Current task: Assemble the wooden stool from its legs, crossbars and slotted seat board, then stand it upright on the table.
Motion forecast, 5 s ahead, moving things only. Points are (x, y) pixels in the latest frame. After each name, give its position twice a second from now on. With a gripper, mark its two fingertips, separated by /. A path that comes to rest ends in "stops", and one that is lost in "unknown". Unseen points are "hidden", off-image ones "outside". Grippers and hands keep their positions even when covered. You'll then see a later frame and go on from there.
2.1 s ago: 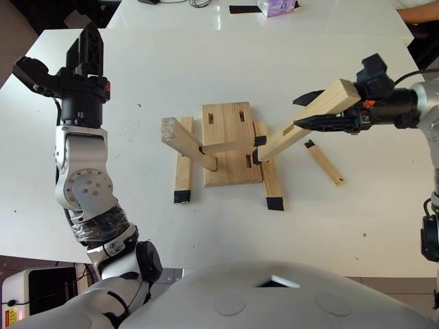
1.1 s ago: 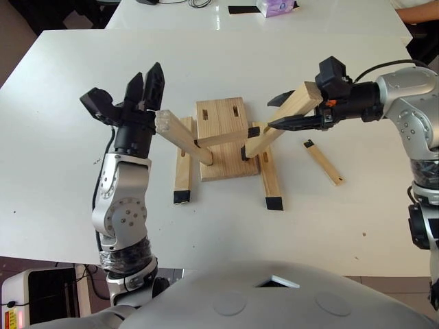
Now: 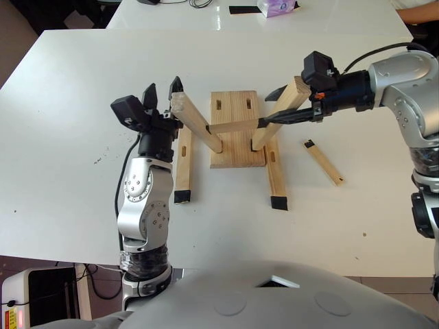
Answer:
slotted wooden seat board: (237, 129) (237, 129) (232, 127) (239, 127) (235, 128) (238, 131) (240, 134) (243, 137) (245, 137) stops
wooden leg with whitish foot: (197, 123) (197, 123) (189, 117) (199, 115) (193, 116) (199, 120) (204, 126) (209, 131) (217, 133) (226, 132) (220, 131)
wooden leg: (280, 114) (281, 115) (271, 119) (280, 117) (274, 118) (281, 120) (287, 123) (293, 125) (300, 122) (306, 115) (302, 120)
wooden crossbar with two black ends: (237, 126) (237, 127) (228, 126) (238, 124) (232, 125) (238, 128) (244, 132) (249, 136) (257, 135) (265, 131) (260, 134)
wooden leg with black tip: (274, 165) (274, 165) (272, 165) (274, 166) (271, 165) (274, 165) (279, 166) (284, 166) (289, 164) (296, 162) (297, 161)
left gripper: (154, 83)/(178, 76) (154, 86)/(178, 78) (131, 94)/(154, 82) (152, 93)/(175, 92) (140, 93)/(165, 90) (155, 95)/(180, 100) (164, 100)/(186, 107) (172, 105)/(193, 115) (167, 113)/(189, 119) (154, 124)/(177, 120) (169, 114)/(192, 114)
right gripper: (265, 99)/(263, 120) (265, 101)/(263, 121) (257, 105)/(254, 125) (267, 103)/(264, 123) (260, 105)/(257, 125) (267, 102)/(264, 124) (275, 96)/(269, 120) (282, 90)/(275, 117) (311, 82)/(301, 103) (354, 74)/(339, 81) (308, 99)/(298, 112)

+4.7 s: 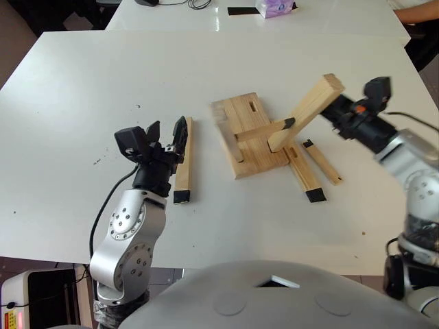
wooden leg with whitish foot: (227, 132) (215, 131) (218, 132) (215, 134) (217, 130) (215, 127) (211, 125) (211, 125) (207, 125) (202, 125) (197, 122)
wooden leg: (306, 113) (300, 125) (301, 123) (298, 123) (298, 123) (296, 123) (294, 123) (294, 123) (290, 127) (286, 131) (276, 136)
wooden crossbar with two black ends: (265, 130) (256, 136) (258, 136) (255, 136) (256, 135) (254, 133) (251, 132) (251, 132) (247, 134) (243, 136) (235, 136)
left gripper: (158, 121)/(183, 116) (176, 110)/(198, 113) (113, 138)/(140, 125) (195, 119)/(202, 119) (199, 119)/(205, 120) (199, 119)/(204, 121) (130, 0)/(136, 0) (191, 0)/(200, 0) (206, 59)/(212, 60) (221, 118)/(224, 120) (230, 162)/(232, 165)
right gripper: (328, 93)/(316, 102) (294, 103)/(287, 118) (361, 97)/(358, 107) (313, 108)/(309, 112) (309, 102)/(304, 107) (299, 99)/(296, 104) (341, 0)/(335, 0) (340, 0)/(331, 0) (314, 51)/(308, 52) (288, 101)/(285, 103) (263, 144)/(263, 147)

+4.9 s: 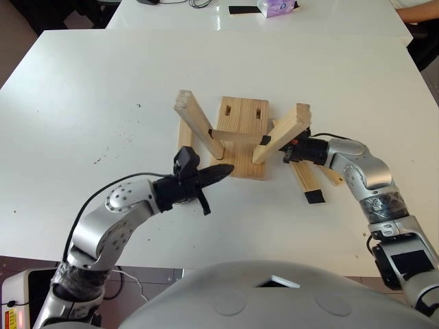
slotted wooden seat board: (241, 137) (238, 143) (235, 149) (235, 150) (236, 150) (230, 149) (221, 148) (213, 147) (220, 148) (226, 149) (233, 149)
wooden leg with whitish foot: (199, 125) (188, 113) (177, 101) (175, 104) (176, 110) (175, 103) (174, 93) (172, 82) (207, 80) (241, 79) (264, 77)
wooden leg: (283, 134) (248, 144) (214, 155) (213, 159) (220, 163) (201, 155) (176, 146) (151, 136) (168, 114) (184, 92) (197, 78)
wooden crossbar with two black ends: (239, 137) (219, 133) (198, 130) (196, 132) (199, 136) (191, 131) (181, 123) (171, 114) (193, 104) (215, 94) (231, 87)
wooden leg with black tip: (184, 160) (177, 159) (171, 159) (168, 158) (166, 156) (163, 154) (160, 152) (158, 149) stops
left gripper: (233, 165)/(234, 168) (221, 151)/(223, 153) (210, 136)/(213, 138) (214, 155)/(217, 158) (223, 183)/(225, 186) (221, 184)/(223, 187) (217, 178)/(219, 181) (213, 172)/(215, 175) (209, 165)/(210, 168) (204, 159)/(206, 162) (203, 154)/(205, 156)
right gripper: (267, 142)/(266, 145) (249, 154)/(248, 157) (231, 166)/(230, 169) (243, 144)/(242, 146) (262, 112)/(261, 115) (263, 106)/(262, 109) (260, 107)/(259, 109) (257, 107)/(256, 110) (257, 125)/(257, 128) (258, 144)/(258, 147) (261, 154)/(261, 157)

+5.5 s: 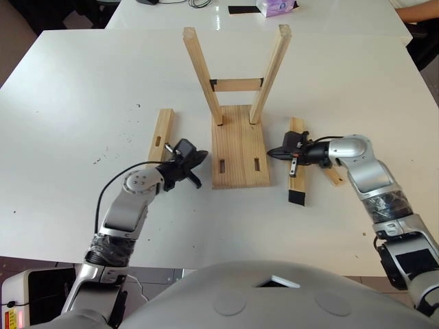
wooden crossbar with one black end: (324, 162) (324, 162) (324, 162) (324, 162) (319, 161) (337, 40) (321, 8) (296, 5) (270, 7) (249, 27) (242, 40)
left gripper: (206, 151)/(209, 153) (187, 74)/(191, 75) (174, 85)/(178, 86) (162, 96)/(166, 97) (158, 96)/(161, 97) (141, 38)/(145, 39) (155, 17)/(162, 17) (178, 7)/(188, 8) (205, 0)/(218, 0) (244, 0)/(259, 0) (238, 7)/(252, 8)
right gripper: (268, 151)/(267, 154) (319, 110)/(313, 114) (327, 136)/(318, 145) (335, 163)/(322, 175) (334, 169)/(325, 176) (340, 56)/(333, 59) (325, 21)/(318, 24) (304, 10)/(298, 15) (284, 9)/(280, 18) (268, 38)/(268, 59) (272, 46)/(271, 67)

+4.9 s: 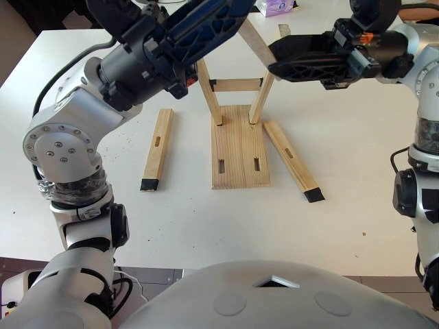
wooden leg with black tip: (157, 150) (157, 150) (157, 150) (160, 150) (173, 150) (181, 148) (181, 148) (182, 149) (184, 153) (187, 159) (184, 154)
wooden crossbar with one black end: (250, 34) (208, 61) (167, 89) (136, 117) (157, 136) (167, 124) (161, 115) (168, 124) (172, 131) (172, 136) (170, 131)
left gripper: (246, 0)/(260, 0) (208, 36)/(220, 40) (170, 72)/(179, 80) (143, 108)/(150, 119) (164, 127)/(169, 137) (174, 114)/(179, 125) (167, 105)/(173, 115) (173, 113)/(178, 123) (179, 121)/(184, 131) (179, 127)/(183, 137) (177, 124)/(181, 134)
right gripper: (268, 46)/(268, 67) (286, 45)/(283, 64) (303, 44)/(298, 62) (316, 47)/(309, 62) (312, 54)/(305, 67) (306, 52)/(299, 66) (301, 52)/(294, 65) (299, 53)/(292, 66) (296, 53)/(290, 66) (293, 59)/(285, 71) (297, 63)/(288, 72)

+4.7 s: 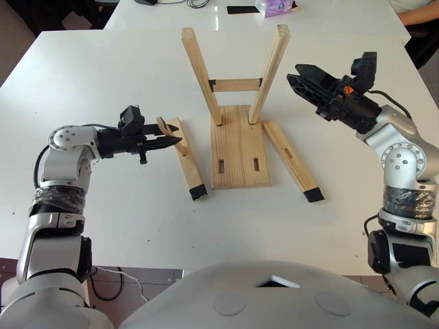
wooden crossbar with one black end: (171, 136) (169, 128) (168, 132) (167, 136) (168, 136) (169, 134) (170, 134) (171, 134) (171, 134) (172, 134) (181, 130)
left gripper: (179, 128)/(182, 138) (176, 121)/(180, 130) (166, 95)/(177, 108) (156, 74)/(173, 86) (141, 64)/(162, 66) (113, 39)/(135, 37) (95, 42)/(117, 37) (124, 142)/(141, 140) (162, 174)/(181, 171) (159, 167)/(179, 166) (173, 163)/(191, 162)
right gripper: (296, 66)/(287, 76) (298, 62)/(288, 70) (314, 67)/(305, 72) (327, 71)/(317, 74) (321, 72)/(310, 75) (316, 74)/(306, 77) (314, 76)/(304, 79) (323, 81)/(313, 84) (317, 92)/(307, 95) (304, 95)/(295, 98) (300, 94)/(291, 97)

